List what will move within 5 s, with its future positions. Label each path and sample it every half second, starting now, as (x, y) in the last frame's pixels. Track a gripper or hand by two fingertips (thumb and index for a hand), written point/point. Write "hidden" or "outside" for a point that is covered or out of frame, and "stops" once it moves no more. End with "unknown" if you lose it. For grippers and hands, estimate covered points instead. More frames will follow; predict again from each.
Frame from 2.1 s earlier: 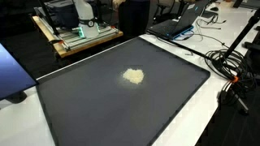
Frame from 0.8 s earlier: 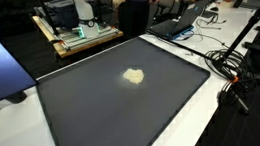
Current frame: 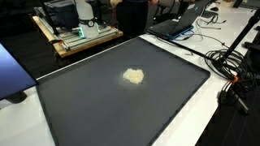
human hand on the right: (150, 2)/(152, 4) outside outside outside outside outside outside (150, 10)/(149, 13) (149, 8)/(148, 11) (147, 6)/(147, 9) outside
gripper: outside outside outside outside outside outside outside outside outside outside (152, 17)/(153, 17)

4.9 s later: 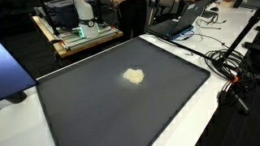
thin wooden stick: (151, 15) (151, 41) (150, 56) (150, 61) (147, 65) (146, 67) (145, 68) (141, 72) (135, 78) (131, 78) (129, 73)
white VR controller: hidden hidden (137, 0) (133, 1) (126, 1) hidden hidden hidden hidden hidden hidden
human hand on the left: outside (137, 0)/(134, 2) (136, 2)/(133, 6) (132, 3)/(129, 8) (125, 4)/(122, 9) outside outside outside outside outside outside
human hand on the right: outside (154, 7)/(154, 10) (154, 2)/(155, 4) (154, 6)/(155, 9) (154, 7)/(154, 10) outside outside outside (154, 7)/(154, 11) (153, 8)/(153, 11) (152, 8)/(152, 12)
gripper: (152, 8)/(153, 8) (153, 36)/(154, 36) (153, 51)/(154, 51) (152, 57)/(154, 57) (151, 60)/(153, 60) (145, 65)/(147, 64) (144, 66)/(146, 65) (141, 69)/(143, 68) (132, 76)/(134, 75) (127, 76)/(129, 76) (125, 68)/(127, 68)

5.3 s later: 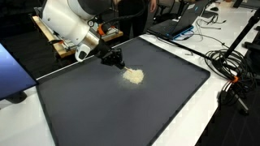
thin wooden stick: (127, 69) (125, 71) (123, 72) (121, 74) (122, 71) (122, 67) (129, 60) (134, 59) (138, 50) (140, 47) (141, 50)
gripper: (122, 67)/(123, 66) (119, 68)/(120, 67) (117, 70)/(118, 69) (116, 71)/(117, 70) (118, 70)/(119, 69) (117, 63)/(119, 62) (126, 56)/(128, 55) (132, 53)/(134, 53) (141, 42)/(142, 42) (142, 40)/(143, 40) (144, 45)/(145, 45)

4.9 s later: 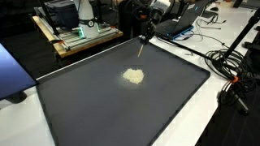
thin wooden stick: (141, 49) (142, 53) (143, 57) (144, 63) (147, 65) (147, 60) (143, 58) (137, 61) (135, 63) (134, 65) (135, 67)
gripper: (143, 44)/(144, 44) (146, 47)/(146, 48) (147, 52)/(147, 54) (148, 58)/(148, 59) (152, 60)/(152, 61) (151, 54)/(151, 54) (146, 51)/(147, 51) (137, 56)/(139, 56) (135, 58)/(137, 57) (134, 60)/(135, 60) (134, 64)/(136, 63)

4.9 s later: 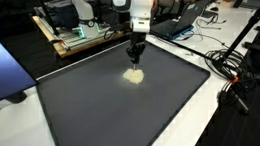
thin wooden stick: (134, 67) (136, 70) (136, 70) (136, 70) (134, 69) (136, 62) (138, 53) (142, 47) (146, 51) (147, 58) (149, 62)
gripper: (134, 63)/(136, 63) (136, 67)/(138, 66) (136, 67)/(138, 66) (136, 67)/(137, 66) (134, 66)/(136, 65) (135, 60)/(136, 60) (139, 48)/(140, 48) (144, 40)/(144, 40) (150, 46)/(151, 47) (151, 53)/(151, 54) (153, 58)/(153, 59)

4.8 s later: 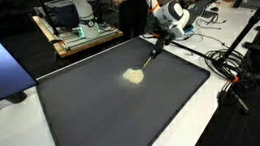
thin wooden stick: (148, 61) (151, 63) (151, 63) (151, 64) (145, 64) (141, 67) (140, 67) (136, 71) (133, 76) (134, 79) (136, 82)
gripper: (152, 56)/(152, 57) (155, 58)/(155, 59) (157, 58)/(157, 58) (154, 58)/(155, 58) (147, 60)/(148, 59) (140, 64)/(141, 63) (140, 64)/(141, 63) (134, 67)/(135, 66) (127, 74)/(128, 72) (128, 79)/(129, 77) (130, 82)/(131, 80)

